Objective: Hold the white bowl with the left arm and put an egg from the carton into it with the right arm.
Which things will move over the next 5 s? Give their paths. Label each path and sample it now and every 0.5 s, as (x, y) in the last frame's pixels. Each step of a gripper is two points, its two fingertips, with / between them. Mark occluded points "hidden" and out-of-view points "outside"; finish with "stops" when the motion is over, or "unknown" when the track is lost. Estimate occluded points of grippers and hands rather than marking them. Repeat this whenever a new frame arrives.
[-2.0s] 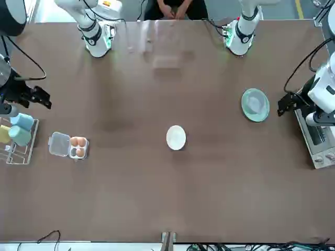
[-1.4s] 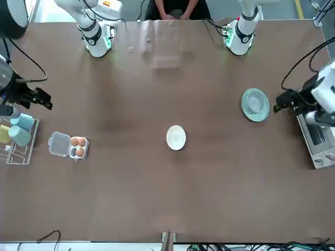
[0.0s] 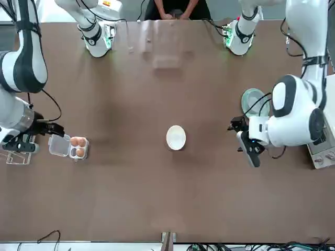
left gripper: (63, 136)/(64, 131) (68, 153)/(69, 147) (74, 156)/(74, 150) (79, 156)/(80, 149) (82, 156)/(82, 149) stops
right gripper: (228, 129)/(238, 151) (213, 131)/(218, 154) (202, 137)/(202, 158) (193, 136)/(192, 156) (187, 133)/(186, 153) (184, 132)/(182, 150) (184, 132)/(181, 150) stops

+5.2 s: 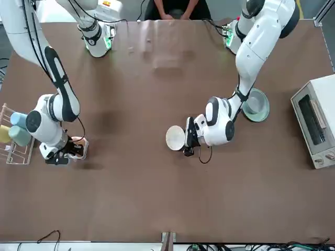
brown egg: (80, 152) (81, 153) (81, 153) (114, 146) (147, 140) (164, 136) (171, 134) (173, 139) (175, 144) stops
left gripper: (82, 156)/(83, 149) (82, 156)/(83, 149) (82, 156)/(83, 150) (114, 150)/(116, 144) (146, 143)/(149, 137) (163, 139)/(166, 134) (169, 136)/(173, 133) (167, 137)/(173, 135) (160, 142)/(164, 138) (137, 142)/(138, 137) (104, 139)/(105, 133)
right gripper: (182, 134)/(179, 151) (181, 134)/(178, 151) (181, 134)/(178, 151) (181, 134)/(178, 151) (181, 134)/(178, 151) (181, 134)/(178, 151) (181, 134)/(178, 151) (181, 134)/(179, 151) (184, 132)/(181, 151) (198, 135)/(197, 156) (220, 142)/(222, 163)

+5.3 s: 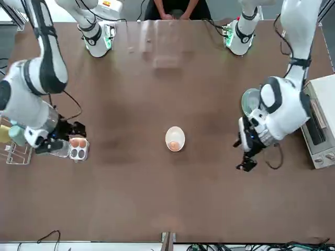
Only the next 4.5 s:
left gripper: (84, 137)/(85, 131) (54, 119)/(56, 114) (44, 111)/(46, 106) (45, 110)/(47, 105) (44, 110)/(46, 105) stops
right gripper: (233, 146)/(237, 168) (250, 134)/(258, 158) (262, 129)/(275, 153) (268, 129)/(286, 149) (270, 126)/(290, 141) (271, 122)/(286, 128) (273, 116)/(280, 118) (275, 109)/(276, 113) (278, 111)/(280, 116) (280, 113)/(282, 117)

